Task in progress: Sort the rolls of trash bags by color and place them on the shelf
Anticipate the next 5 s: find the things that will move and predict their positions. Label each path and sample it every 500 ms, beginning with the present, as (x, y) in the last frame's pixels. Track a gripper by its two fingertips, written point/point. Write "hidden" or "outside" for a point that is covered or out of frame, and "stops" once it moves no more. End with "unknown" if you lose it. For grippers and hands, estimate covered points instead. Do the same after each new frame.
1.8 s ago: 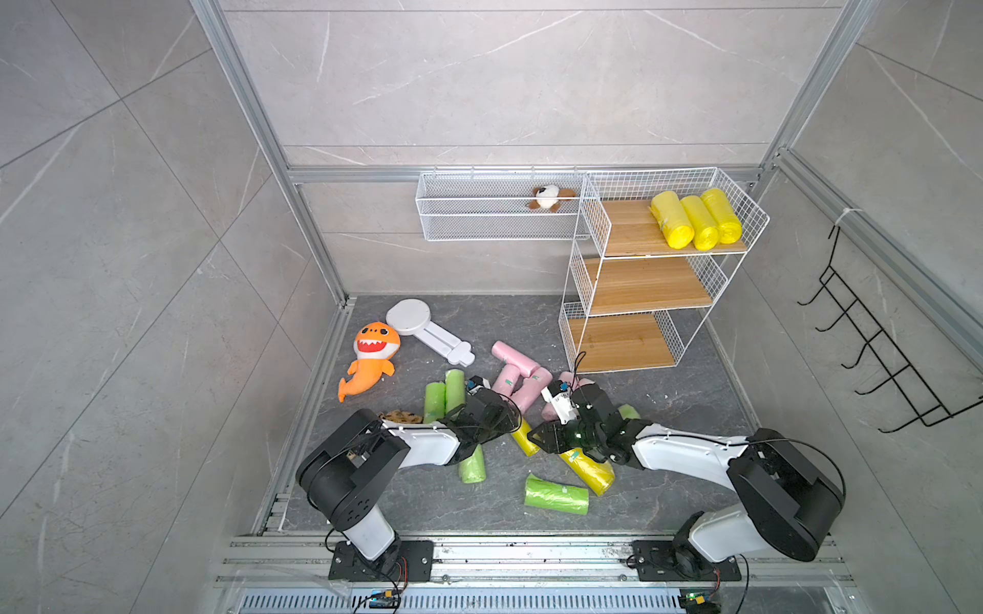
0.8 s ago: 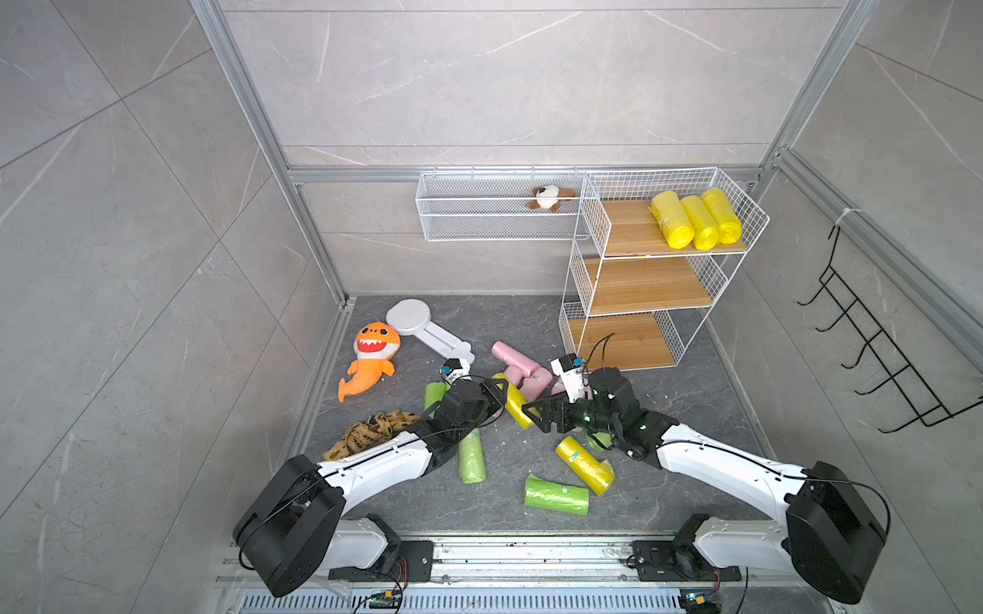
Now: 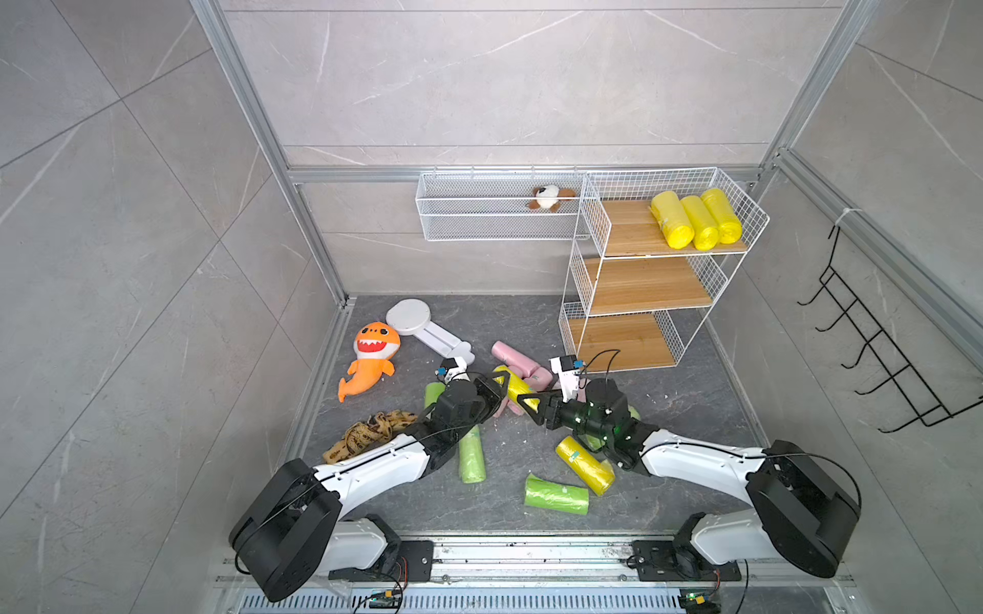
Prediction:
yellow trash bag roll: (518, 390) (528, 378) (571, 312) (629, 238) (649, 206) (646, 209) (645, 212) (647, 215) stops
robot's left gripper: (501, 380)/(506, 373) (495, 383)/(508, 366) (478, 349)/(504, 340) (490, 349)/(518, 346) (498, 349)/(525, 348) (499, 350)/(526, 349) (500, 350)/(527, 349) (500, 350)/(527, 349) (500, 351)/(527, 350) (507, 369)/(534, 370) (490, 398)/(518, 398)
robot's right gripper: (518, 398)/(530, 395) (528, 391)/(538, 389) (569, 327)/(583, 323) (640, 248)/(660, 244) (647, 218)/(668, 217) (638, 220)/(658, 218) (643, 222)/(664, 219) (640, 223)/(666, 219) (638, 217)/(668, 212) (630, 242)/(665, 235) (592, 392)/(618, 382)

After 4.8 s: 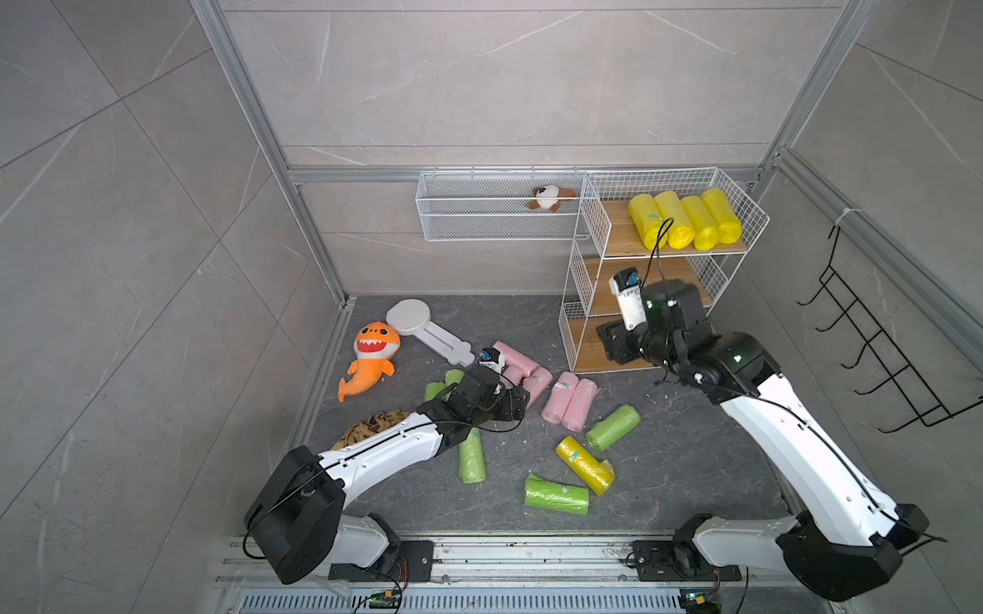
yellow trash bag roll: (585, 465) (585, 465) (584, 466) (565, 457) (552, 440) (549, 429) (544, 417) (540, 384) (538, 374) (536, 369) (542, 356)
robot's left gripper: (500, 392)/(527, 393) (483, 398)/(510, 396) (487, 395)/(513, 393) (500, 400)/(524, 396) (517, 400)/(536, 394) (525, 403)/(541, 400) (538, 399)/(546, 397) (524, 366)/(529, 361) (521, 354)/(522, 346) stops
robot's right gripper: (599, 328)/(628, 317) (582, 453)/(607, 444) (572, 474)/(598, 466) (557, 466)/(571, 460) (543, 446)/(554, 441) (537, 434)/(548, 430) (535, 428)/(546, 423) (539, 396)/(557, 387) (539, 371)/(550, 365) stops

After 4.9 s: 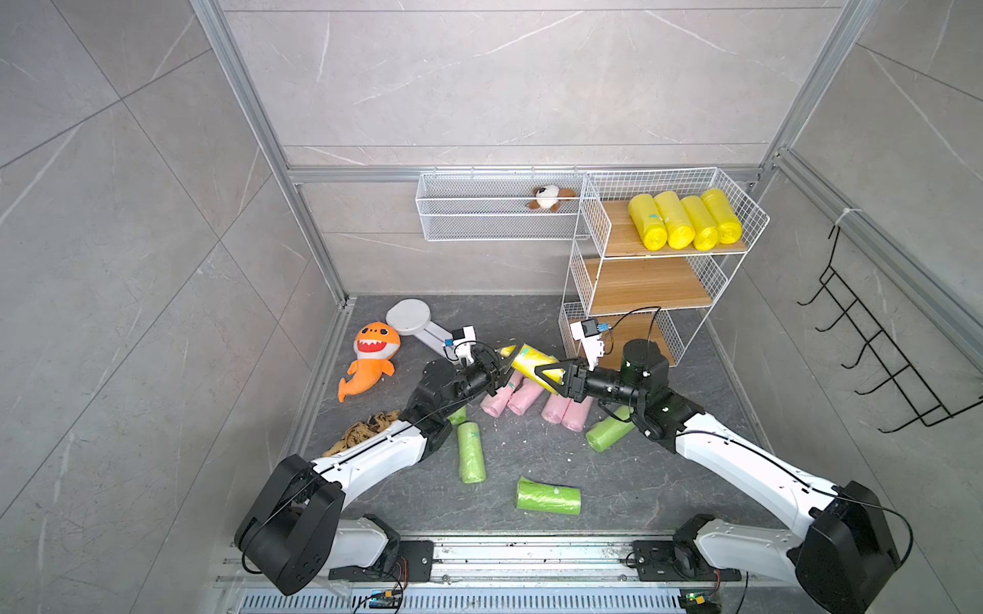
yellow trash bag roll: (534, 365) (570, 320) (622, 244) (640, 211) (627, 208) (623, 218) stops
robot's left gripper: (518, 352)/(518, 343) (496, 348)/(508, 334) (493, 339)/(514, 333) (495, 343)/(517, 337) (495, 343)/(516, 337) (493, 345)/(514, 339) (493, 345)/(514, 340) (494, 347)/(515, 342) (495, 359)/(518, 354) (493, 372)/(516, 368) (486, 387)/(512, 388)
robot's right gripper: (536, 369)/(541, 366) (565, 344)/(573, 340) (623, 246)/(638, 244) (637, 221)/(655, 221) (619, 213)/(636, 213) (615, 218)/(635, 217) (613, 217)/(639, 216) (619, 200)/(649, 199) (601, 303)/(630, 294) (582, 397)/(607, 389) (566, 412)/(591, 405)

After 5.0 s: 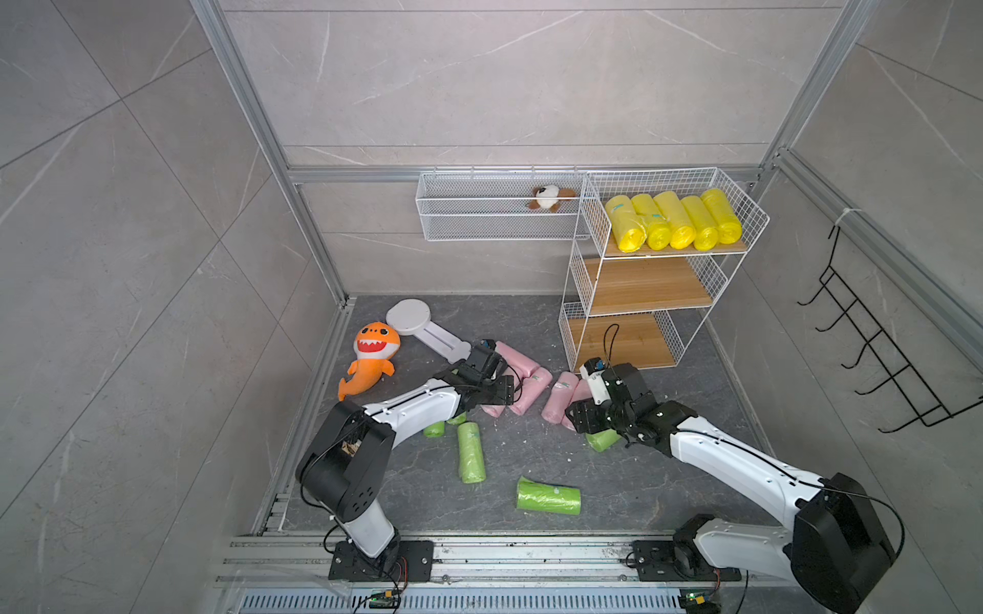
pink trash bag roll: (502, 391) (502, 384) (501, 377) (501, 370) (500, 364) (499, 359) (499, 356) (499, 356) (526, 353) (574, 350) (616, 333)
robot's left gripper: (487, 387)/(512, 388) (497, 371)/(518, 375) (498, 373)/(512, 375) (493, 345)/(505, 342) (486, 344)/(493, 336) (486, 342)/(488, 334) (486, 341)/(488, 333) (487, 342)/(488, 334) (483, 346)/(488, 330) (468, 350)/(488, 338) (474, 348)/(496, 338)
robot's right gripper: (566, 412)/(591, 405) (563, 411)/(588, 404) (563, 414)/(588, 408) (541, 395)/(562, 388) (507, 395)/(529, 384) (493, 389)/(515, 378) (496, 380)/(513, 372) (499, 376)/(513, 369) (509, 375)/(519, 370) (576, 368)/(587, 365) (624, 348)/(637, 347)

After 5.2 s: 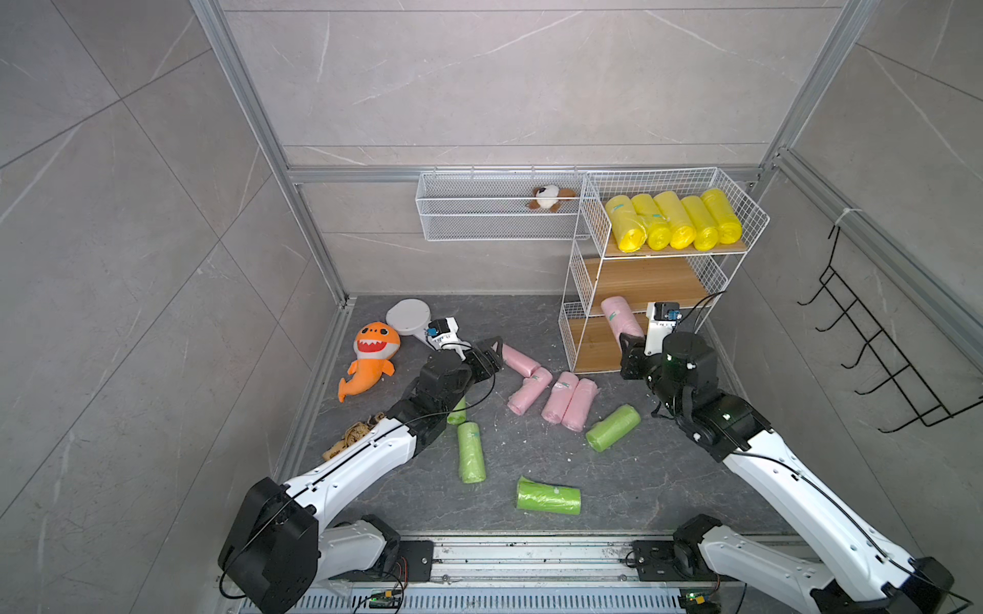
pink trash bag roll: (622, 322) (624, 301) (613, 291) (605, 284) stops
robot's left gripper: (475, 348)/(498, 338) (478, 350)/(501, 341) (480, 353)/(503, 344) (484, 354)/(507, 344) (485, 354)/(508, 345) (485, 354)/(508, 345) (487, 360)/(511, 353) (507, 372)/(534, 375) (493, 363)/(519, 361) (492, 348)/(517, 339) (493, 353)/(516, 342)
robot's right gripper: (623, 336)/(635, 336) (623, 313)/(634, 314) (609, 302)/(620, 302) (601, 294)/(616, 295) (596, 289)/(612, 291) (594, 285)/(614, 287) (615, 285)/(639, 287) (603, 350)/(629, 349) (592, 380)/(618, 378) (585, 386)/(609, 384) (582, 387)/(606, 386)

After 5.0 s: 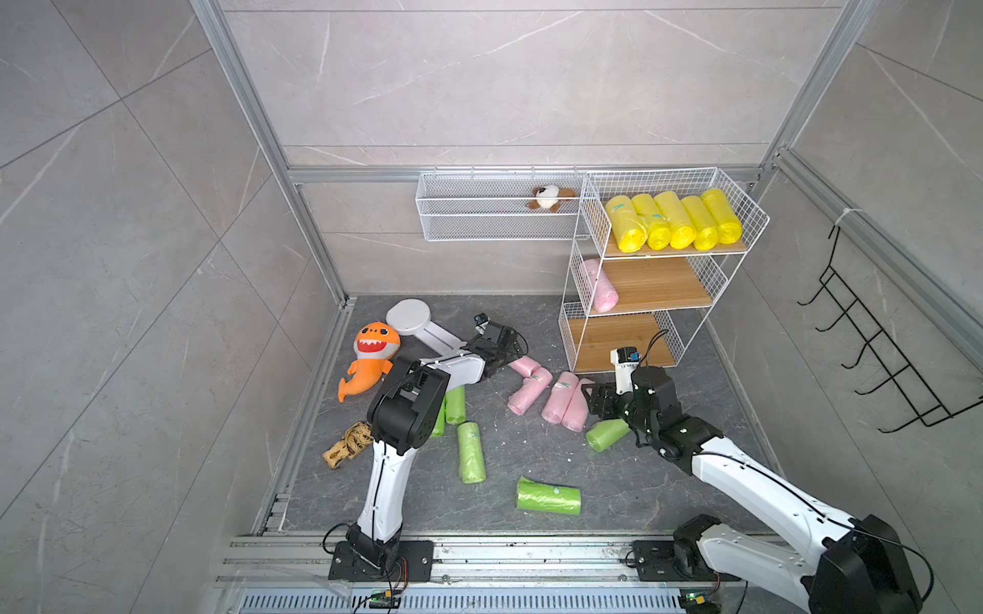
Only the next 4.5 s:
pink trash bag roll: (516, 359) (515, 362) (513, 365) (514, 363) (515, 360) (516, 358) (517, 360) (520, 360) (541, 356) (585, 352)
robot's left gripper: (493, 353)/(516, 342) (500, 347)/(514, 340) (500, 346)/(510, 340) (491, 354)/(501, 348) (487, 333)/(495, 325) (498, 337)/(504, 328) (502, 342)/(507, 333) (499, 343)/(504, 334) (486, 347)/(498, 331) (483, 335)/(507, 325)
robot's right gripper: (582, 387)/(606, 386) (578, 391)/(602, 390) (578, 391)/(601, 391) (577, 386)/(600, 384) (531, 382)/(555, 376) (510, 368)/(531, 365) (514, 364)/(528, 363) (516, 364)/(525, 363) (538, 357)/(548, 356) (595, 359)/(607, 358)

